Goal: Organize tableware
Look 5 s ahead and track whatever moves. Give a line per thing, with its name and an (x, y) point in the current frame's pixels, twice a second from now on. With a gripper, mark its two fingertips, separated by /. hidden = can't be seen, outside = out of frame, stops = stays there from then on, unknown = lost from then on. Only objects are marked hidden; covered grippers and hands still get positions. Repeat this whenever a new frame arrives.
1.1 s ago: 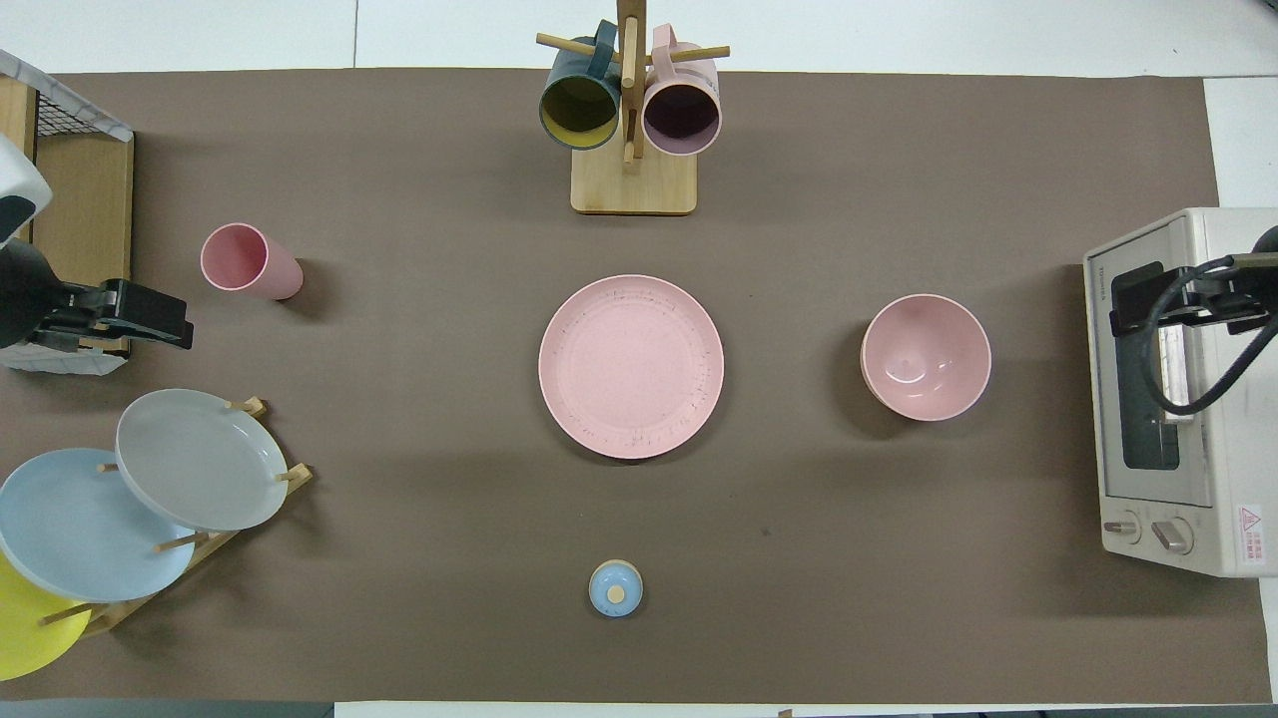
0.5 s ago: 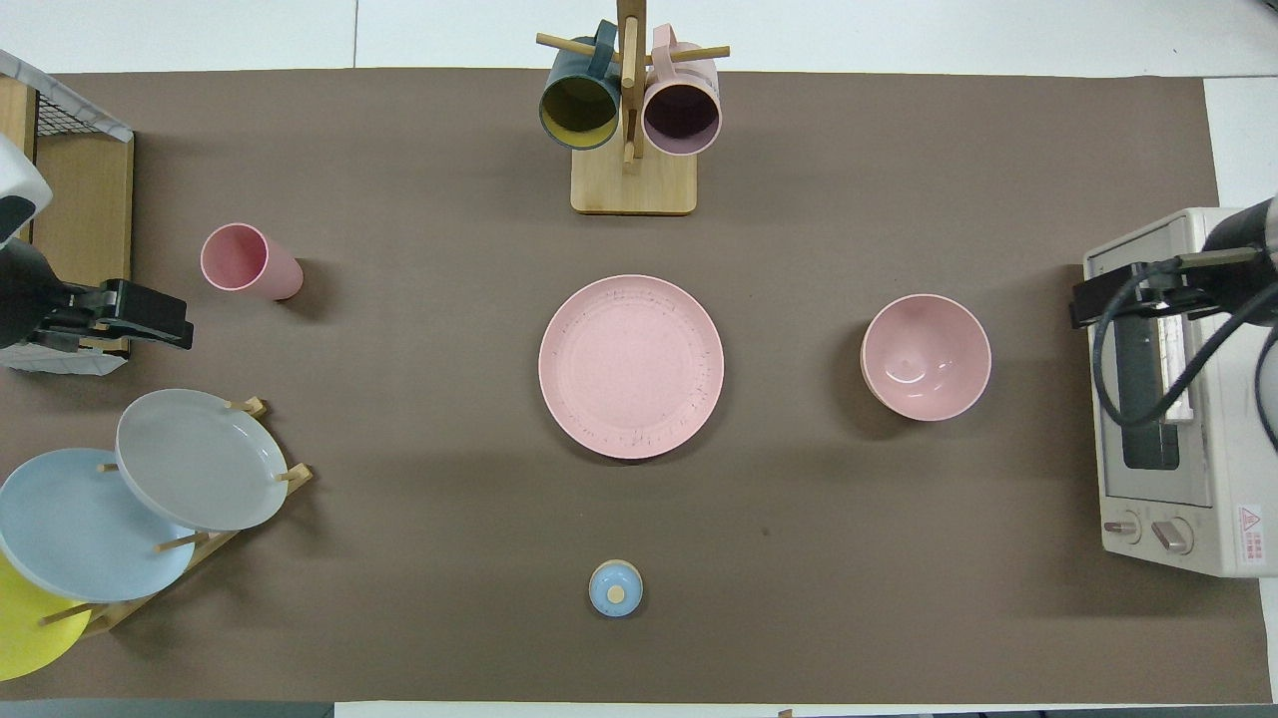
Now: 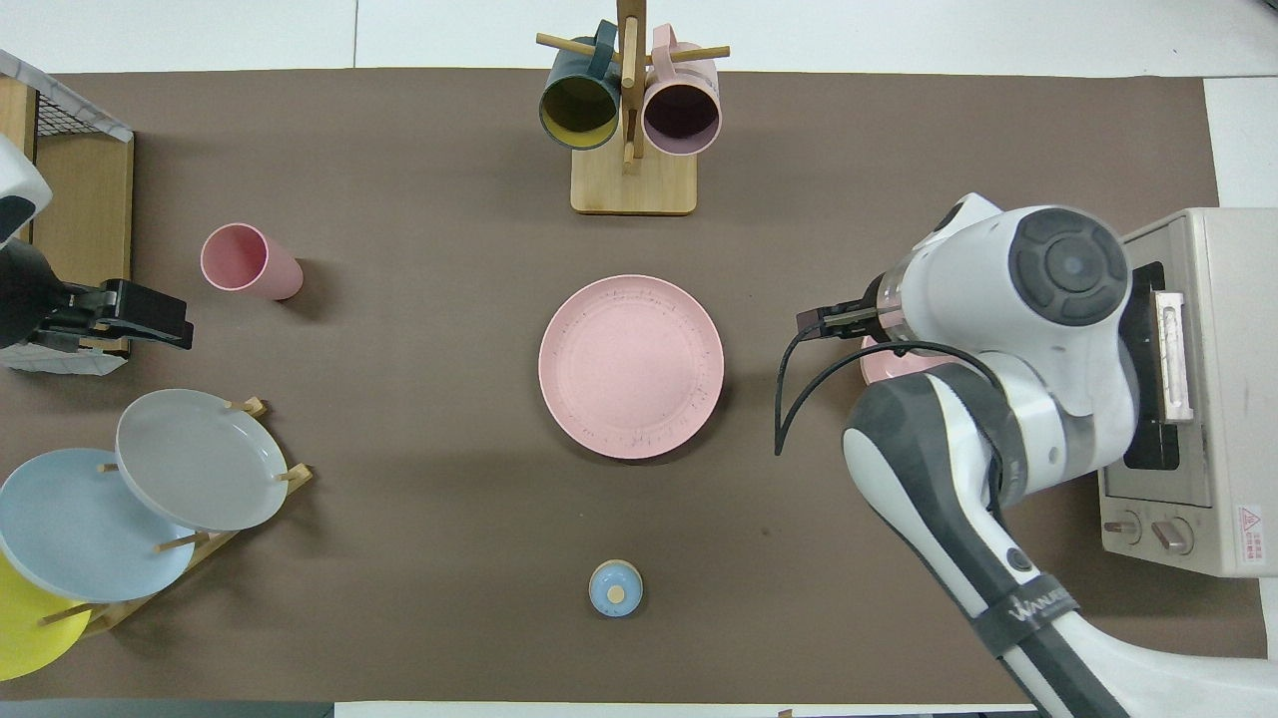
pink bowl: (927, 357) (925, 357) (906, 353) (895, 349) (609, 353) (632, 353) (633, 358) stops
pink cup: (252, 261) (252, 261) (252, 261) (252, 261) (252, 261) (252, 261) (252, 261) (252, 261) (243, 257) (271, 252) (345, 257)
robot's left gripper: (177, 333)/(69, 336) (177, 333)/(69, 336) (181, 333)/(73, 336) (181, 333)/(73, 336) (187, 305)/(83, 310) (280, 264)/(201, 272) (284, 251)/(208, 261) (293, 258)/(242, 265) (271, 261)/(268, 261) (300, 228)/(296, 230) (595, 283)/(591, 285)
robot's right gripper: (895, 315)/(816, 326) (882, 344)/(817, 359) (846, 363)/(835, 366) (820, 348)/(817, 349) (609, 343)/(605, 344) (566, 336)/(562, 336) (576, 354)/(573, 354) (579, 358)/(559, 357) (709, 277)/(624, 270) (1017, 273)/(912, 276) (1110, 307)/(1008, 315)

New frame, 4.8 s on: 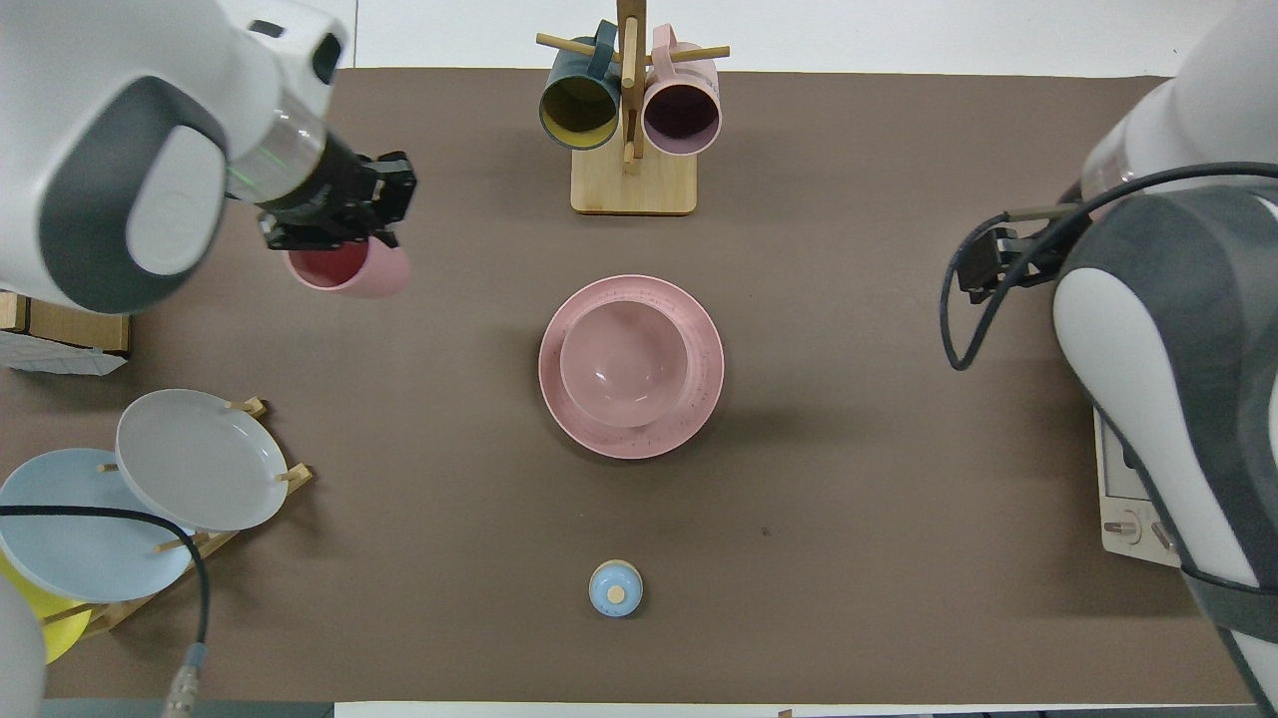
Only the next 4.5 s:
pink cup: (345, 257) hidden hidden hidden (623, 361) stops
robot's left gripper: (494, 257)/(490, 259) (642, 329)/(639, 331) (651, 350)/(649, 352) (656, 341)/(632, 356) (534, 249)/(456, 302) (211, 267)/(103, 300) (223, 327)/(118, 341) (175, 343)/(57, 357) (194, 362)/(77, 374) (189, 352)/(73, 364)
robot's right gripper: (1118, 298)/(1013, 307) (1101, 312)/(1001, 321) (1118, 315)/(1015, 325) (1158, 327)/(1051, 336) (1170, 327)/(1063, 335) (1179, 327)/(1072, 334) (1175, 329)/(1068, 336) (1176, 330)/(1069, 338) (1176, 330)/(1069, 338) (1202, 333)/(1092, 338)

